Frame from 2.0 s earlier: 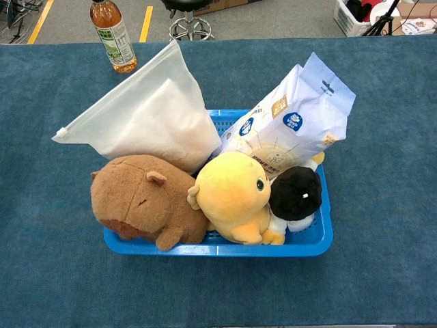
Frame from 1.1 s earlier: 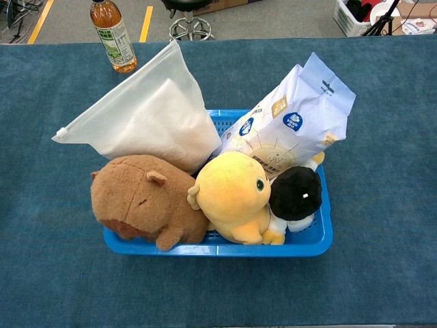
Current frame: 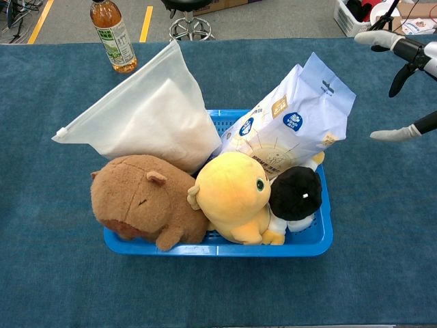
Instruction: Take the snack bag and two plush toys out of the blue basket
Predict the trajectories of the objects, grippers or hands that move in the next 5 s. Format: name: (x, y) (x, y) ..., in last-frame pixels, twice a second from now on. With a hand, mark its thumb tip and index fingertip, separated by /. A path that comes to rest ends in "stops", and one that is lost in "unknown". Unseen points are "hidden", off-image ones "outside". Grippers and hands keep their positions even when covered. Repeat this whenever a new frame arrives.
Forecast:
lavender snack bag: (285, 123) (285, 123) (285, 123) (285, 123) (283, 122) (279, 119) (278, 108) (293, 82) (342, 39) (384, 68) (374, 107)
brown capybara plush: (148, 201) (148, 201) (148, 201) (148, 201) (148, 201) (148, 201) (151, 200) (157, 197) (162, 195) stops
yellow dinosaur plush: (233, 197) (233, 197) (233, 197) (233, 197) (233, 197) (233, 197) (235, 193) (240, 186) (244, 179) stops
black and white plush doll: (294, 198) (294, 198) (294, 198) (294, 198) (294, 198) (294, 197) (296, 193) (301, 185) (302, 174) stops
translucent white zip bag: (152, 118) (152, 118) (152, 118) (152, 118) (152, 117) (153, 116) (152, 114) (154, 108) (163, 96) stops
blue plastic basket: (218, 183) (218, 183) (218, 183) (218, 183) (218, 183) (218, 183) (219, 181) (223, 177) (226, 174) stops
right robot hand: (371, 135)/(356, 38) (363, 144)/(350, 49) (348, 147)/(338, 54) (331, 151)/(320, 61) (318, 151)/(305, 62) (310, 140)/(295, 58) (309, 121)/(300, 58) (329, 83)/(332, 37) (389, 24)/(395, 0) (429, 44)/(430, 0) outside

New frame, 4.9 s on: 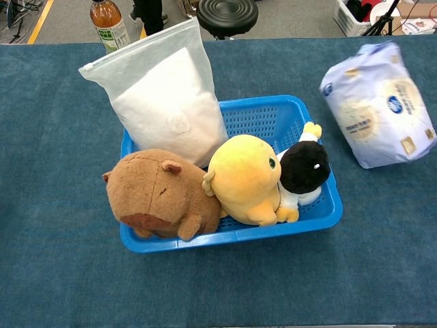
lavender snack bag: (378, 107) (359, 107) stops
brown capybara plush: (162, 195) (162, 195) (162, 195) (162, 195) (162, 195) (162, 196) (163, 199) (160, 200) (152, 184) (98, 105) (48, 111)
yellow dinosaur plush: (244, 179) (244, 179) (244, 179) (244, 179) (244, 179) (244, 179) (244, 178) (245, 177) (249, 173) (222, 172) (208, 176)
black and white plush doll: (302, 174) (302, 174) (302, 174) (302, 174) (302, 174) (302, 174) (301, 174) (300, 174) (300, 175) (275, 178) (268, 179)
left robot hand: outside (21, 153)/(36, 78) (42, 202)/(85, 111) (71, 216)/(127, 132) (101, 227)/(168, 152) (124, 228)/(192, 162) (135, 234)/(195, 177) (138, 235)/(179, 187) (135, 215)/(160, 169) (81, 146)/(99, 92) (0, 140)/(7, 85)

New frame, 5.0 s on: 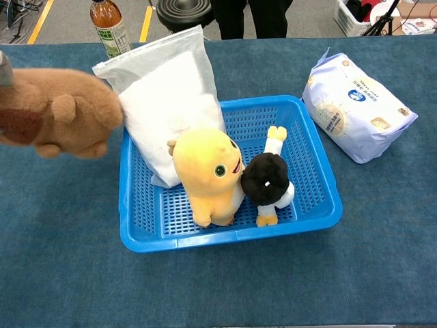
yellow dinosaur plush: (208, 176) (208, 176) (208, 176) (208, 176) (208, 176) (209, 175) (216, 173) (205, 178) (194, 174) (164, 155) (79, 141)
black and white plush doll: (268, 179) (268, 179) (268, 179) (268, 179) (268, 179) (268, 179) (272, 178) (267, 177) (264, 174) (254, 169) (237, 181)
left robot hand: (0, 140)/(7, 85) (11, 143)/(35, 70) (60, 161)/(98, 75) (119, 188)/(175, 106) (154, 198)/(214, 125) (176, 197)/(242, 131) (190, 193)/(256, 133) (185, 193)/(227, 153) (176, 186)/(200, 155) (134, 166)/(152, 133) (35, 166)/(39, 135)

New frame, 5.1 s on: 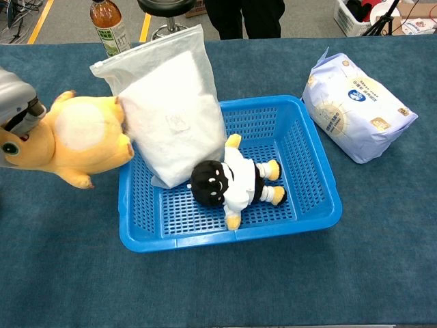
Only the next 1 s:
yellow dinosaur plush: (61, 139) (33, 167) (59, 156)
left robot hand: (15, 166)/(16, 135) (12, 169)/(33, 130) (40, 99)/(48, 31)

